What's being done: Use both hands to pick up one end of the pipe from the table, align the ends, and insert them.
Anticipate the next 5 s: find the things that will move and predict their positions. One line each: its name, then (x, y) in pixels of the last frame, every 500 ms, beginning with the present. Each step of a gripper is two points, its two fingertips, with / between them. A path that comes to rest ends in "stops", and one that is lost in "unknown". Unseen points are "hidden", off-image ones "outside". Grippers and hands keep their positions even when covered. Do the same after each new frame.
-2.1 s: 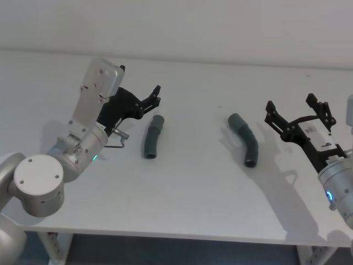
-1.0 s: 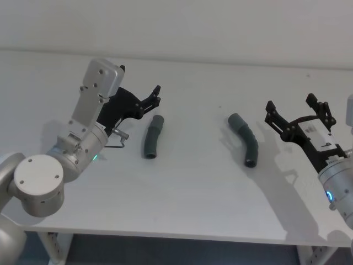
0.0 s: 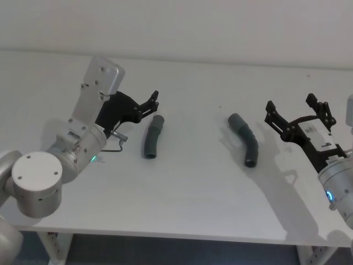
left gripper: (120, 71)/(157, 92) (116, 87)/(152, 108) (120, 97)/(155, 115) (124, 106)/(159, 123) (128, 112)/(162, 127) (132, 115)/(165, 130) (135, 119)/(166, 132) (139, 123)/(161, 133) (143, 126)/(156, 132) stops

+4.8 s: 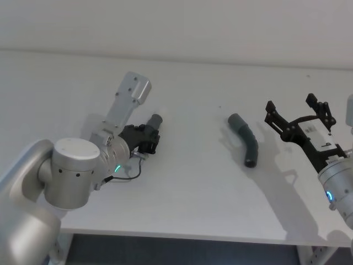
right gripper: (270, 102)/(311, 95) (270, 102)/(311, 95) (270, 102)/(311, 95) (269, 107)/(308, 99) (270, 117)/(308, 107) (272, 127)/(309, 115) (264, 128)/(300, 114) (255, 130)/(290, 115) (245, 134)/(279, 119) (234, 139)/(267, 123) (227, 142)/(258, 127)

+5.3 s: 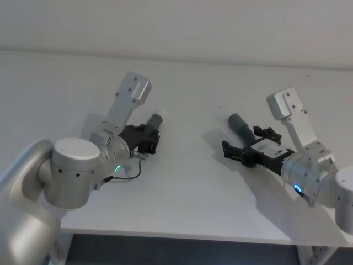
gray hose with white connector: (149, 132) (149, 132) (149, 132) (149, 132) (149, 132) (151, 130) (153, 127) (155, 124) (158, 121) (168, 124) (177, 127)
gray corrugated hose with socket: (247, 139) (247, 139) (242, 139) (239, 141) (238, 142) (238, 138) (242, 135) (246, 132) (250, 132) (253, 136) (256, 137)
left gripper: (143, 126)/(156, 132) (143, 126)/(156, 132) (143, 126)/(156, 132) (143, 126)/(156, 132) (144, 126)/(157, 132) (146, 124)/(159, 132) (149, 120)/(160, 130) (152, 116)/(162, 128) (156, 113)/(165, 126) (166, 116)/(174, 130) (175, 119)/(182, 134)
right gripper: (224, 142)/(255, 128) (223, 142)/(254, 128) (225, 141)/(250, 130) (230, 141)/(246, 132) (233, 140)/(244, 133) (234, 137)/(244, 130) (238, 136)/(246, 126) (241, 135)/(249, 122) (245, 137)/(251, 121) (250, 141)/(256, 124) (252, 142)/(258, 124)

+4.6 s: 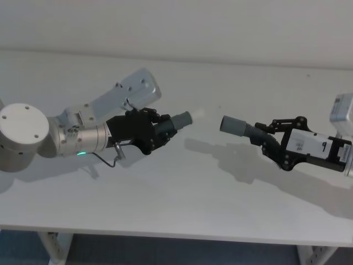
gray hose with white connector: (170, 125) (179, 128) (182, 127) (185, 127) (185, 127) (184, 129) (182, 131) (181, 132) (181, 133) stops
gray corrugated hose with socket: (254, 137) (256, 137) (254, 137) (253, 137) (252, 137) (251, 136) (249, 134) (247, 133) (246, 135) stops
left gripper: (168, 116)/(176, 131) (177, 119)/(184, 135) (180, 119)/(186, 134) (182, 119)/(189, 134) (182, 119)/(189, 135) (182, 121)/(188, 136) (179, 122)/(186, 138) (178, 124)/(185, 140) (177, 125)/(184, 141) stops
right gripper: (251, 142)/(256, 124) (253, 142)/(258, 124) (251, 142)/(257, 125) (250, 142)/(255, 125) (249, 142)/(254, 125) (247, 140)/(253, 123) (246, 139)/(251, 122) (244, 139)/(249, 122) (242, 141)/(247, 124) stops

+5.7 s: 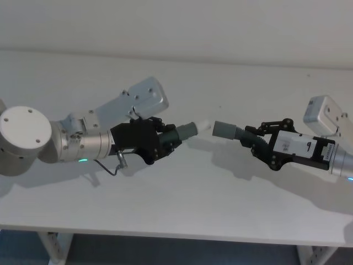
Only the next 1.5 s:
gray hose with white connector: (177, 135) (181, 136) (184, 138) (186, 139)
left gripper: (174, 126)/(181, 142) (178, 128)/(184, 144) (181, 129)/(188, 145) (183, 130)/(190, 146)

